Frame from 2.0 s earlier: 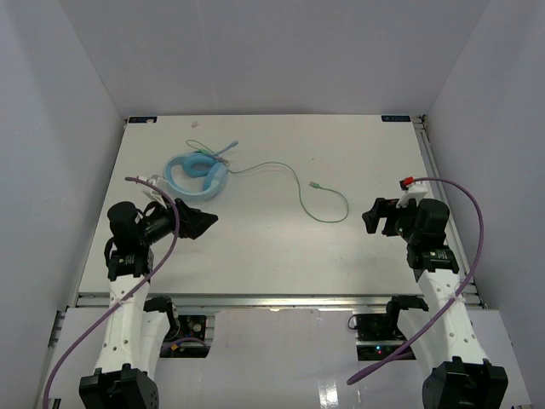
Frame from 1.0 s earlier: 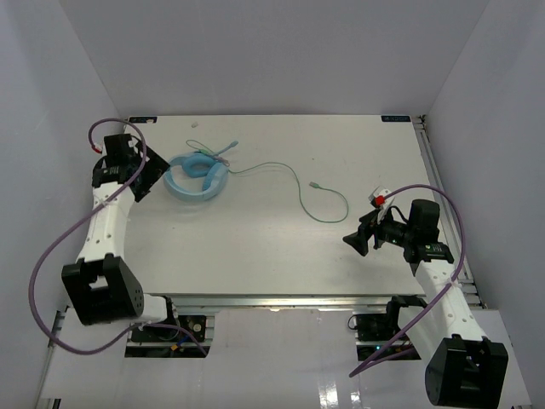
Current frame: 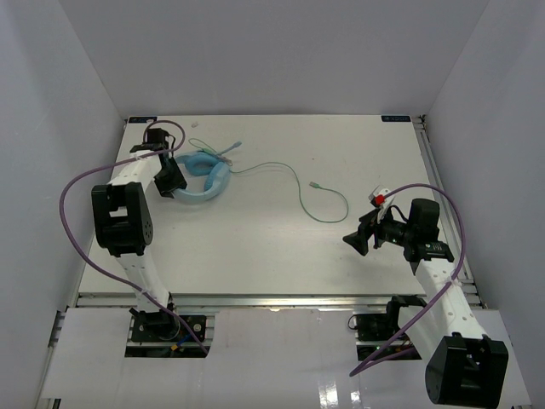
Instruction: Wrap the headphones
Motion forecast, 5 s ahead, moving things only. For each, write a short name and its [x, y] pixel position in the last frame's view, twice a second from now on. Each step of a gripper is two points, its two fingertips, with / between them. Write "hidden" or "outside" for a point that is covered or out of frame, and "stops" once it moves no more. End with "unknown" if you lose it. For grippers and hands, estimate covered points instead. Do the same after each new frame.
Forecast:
light blue headphones with green cable: [202, 176] [204, 179] [226, 183] [245, 185] [253, 187] [253, 189] [251, 175] [252, 149] [254, 146] [255, 151] [273, 175]
robot's left gripper: [172, 197]/[183, 192] [171, 198]/[176, 195] [199, 196]/[204, 195] [217, 194]/[222, 192] [225, 200]/[229, 199] [224, 203]/[228, 201] [218, 193]/[222, 191] [223, 173]/[227, 169] [227, 170]/[231, 166] [222, 174]/[227, 170] [239, 190]/[244, 188]
robot's right gripper: [343, 237]/[359, 219] [343, 238]/[358, 220] [332, 259]/[337, 232] [313, 215]/[315, 185] [291, 206]/[289, 177] [275, 206]/[274, 187] [291, 205]/[291, 204] [291, 228]/[291, 227] [282, 223]/[282, 221] [286, 209]/[286, 207] [294, 184]/[294, 182]

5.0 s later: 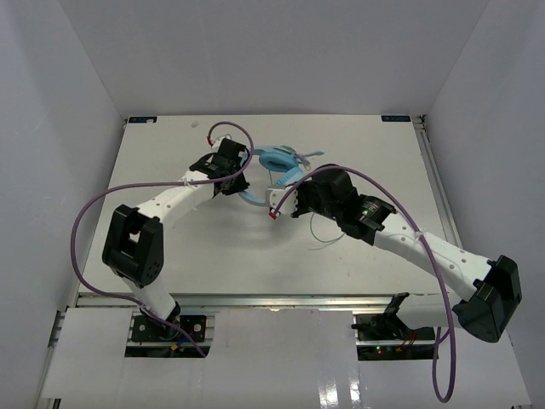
light blue headphones with green cable: [273, 174] [273, 186] [273, 198] [273, 221] [275, 230] [276, 232] [276, 232] [276, 234] [275, 235] [275, 231] [277, 208]
robot's left gripper: [237, 188]/[242, 186] [239, 204]/[245, 203] [238, 209]/[242, 209] [235, 222]/[239, 222] [241, 229]/[245, 229] [241, 235]/[245, 235] [243, 235]/[247, 235] [244, 233]/[248, 233] [243, 236]/[246, 236] [243, 235]/[246, 235] [245, 217]/[249, 216]
robot's right gripper: [294, 185]/[294, 183] [301, 184]/[301, 183] [306, 181]/[306, 179] [312, 170]/[313, 165] [309, 170]/[313, 157] [324, 211]/[328, 186] [318, 257]/[319, 234] [317, 255]/[317, 233] [313, 245]/[312, 243] [320, 210]/[320, 209] [326, 160]/[326, 159]

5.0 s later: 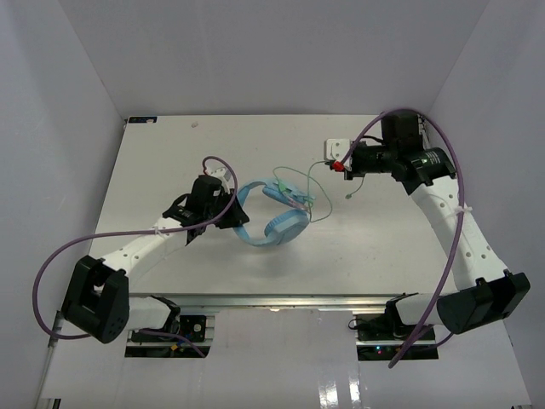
light blue headphones with green cable: [277, 211] [281, 168] [291, 162] [308, 180] [318, 177] [331, 171] [333, 199] [330, 228] [324, 230] [310, 224] [298, 221]
robot's left gripper: [245, 219]/[248, 219] [254, 181]/[257, 179] [271, 176]/[273, 174] [287, 207]/[290, 206] [300, 199]/[303, 198] [315, 184]/[318, 182] [314, 215]/[317, 214] [311, 241]/[314, 241] [303, 232]/[306, 233] [282, 216]/[285, 218] [267, 205]/[271, 207]
robot's right gripper: [325, 162]/[325, 162] [327, 168]/[327, 167] [305, 163]/[305, 162] [312, 129]/[311, 128] [301, 143]/[301, 143] [286, 170]/[285, 170] [250, 151]/[249, 151] [291, 104]/[291, 103] [320, 79]/[320, 79] [334, 81]/[335, 80] [349, 97]/[349, 96]

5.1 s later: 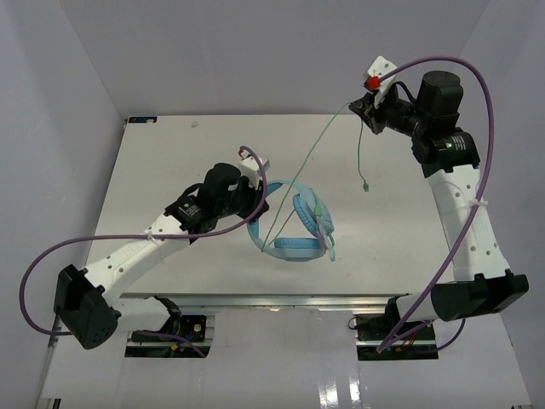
light blue headphones with green cable: [296, 222] [302, 198] [309, 176] [319, 158] [321, 149] [320, 145] [320, 141] [310, 138] [294, 137] [291, 162] [299, 206]
robot's left gripper: [265, 205]/[269, 207] [263, 177]/[267, 179] [277, 163]/[282, 165] [289, 152]/[293, 153] [288, 148]/[292, 148] [286, 145]/[290, 145] [286, 140]/[290, 140] [271, 136]/[276, 135] [242, 139]/[246, 137] [256, 174]/[261, 173] [275, 207]/[279, 208]
robot's right gripper: [349, 105]/[350, 105] [335, 147]/[336, 146] [322, 162]/[323, 162] [315, 175]/[315, 173] [305, 189]/[306, 182] [295, 196]/[300, 176] [290, 204]/[292, 199] [295, 222]/[295, 221] [317, 223]/[317, 222] [323, 193]/[323, 192] [309, 190]/[308, 189]

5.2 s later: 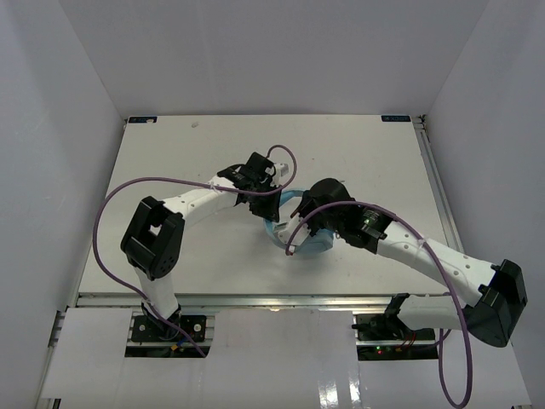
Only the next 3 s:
light blue headphones with green cable: [301, 223] [298, 227] [295, 229] [283, 223] [267, 201] [264, 190] [266, 190]
robot's left gripper: [275, 219]/[279, 220] [272, 222]/[276, 223] [268, 224]/[272, 225] [250, 220]/[254, 221] [231, 202]/[235, 202] [223, 194]/[240, 193] [221, 174]/[244, 173]
robot's right gripper: [305, 194]/[304, 193] [305, 195]/[304, 194] [309, 201]/[305, 190] [314, 190]/[311, 172] [327, 204]/[334, 176] [335, 224]/[349, 197] [342, 225]/[359, 202]

